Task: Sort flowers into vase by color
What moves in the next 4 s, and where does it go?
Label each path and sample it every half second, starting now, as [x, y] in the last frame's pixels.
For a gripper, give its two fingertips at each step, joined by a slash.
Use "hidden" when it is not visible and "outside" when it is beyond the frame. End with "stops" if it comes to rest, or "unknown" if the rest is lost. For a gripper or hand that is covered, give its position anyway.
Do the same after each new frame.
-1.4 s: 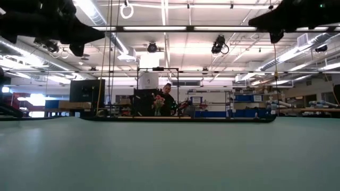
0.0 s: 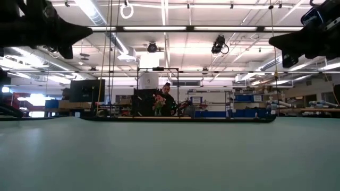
robot's left gripper: [92, 31]/[92, 31] [92, 43]/[92, 43] [91, 40]/[91, 40] [90, 45]/[89, 43] stops
robot's right gripper: [269, 42]/[269, 42] [271, 34]/[271, 34] stops

